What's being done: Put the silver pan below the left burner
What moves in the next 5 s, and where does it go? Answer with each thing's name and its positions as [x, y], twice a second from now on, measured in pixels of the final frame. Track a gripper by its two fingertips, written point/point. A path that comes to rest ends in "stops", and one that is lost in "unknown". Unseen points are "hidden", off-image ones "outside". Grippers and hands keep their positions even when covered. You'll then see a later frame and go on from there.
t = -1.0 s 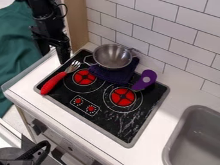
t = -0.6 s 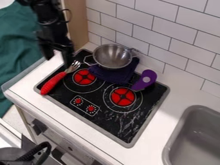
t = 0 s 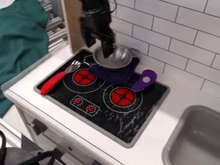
silver pan: [112, 57] [112, 57] [111, 58] [114, 57] [115, 58] [114, 58] [114, 59] [113, 58] [111, 56] [100, 55] [71, 60]
black robot gripper: [89, 47]/[106, 58] [94, 54]/[111, 65] [94, 60]/[110, 72] [95, 57]/[112, 68] [104, 51]/[121, 63] [106, 64]/[125, 77] [110, 70]/[127, 81] [113, 70]/[125, 78] [115, 65]/[120, 68] [106, 61]/[109, 63] [76, 65]/[79, 67]

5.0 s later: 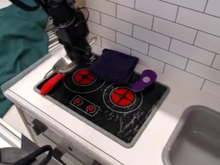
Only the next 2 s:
silver pan: [71, 60] [69, 70] [69, 80] [72, 85] [76, 87]
black robot gripper: [76, 65]/[79, 67] [75, 75]/[77, 78] [76, 87]/[79, 89] [70, 83]/[81, 90] [65, 75]/[83, 87]

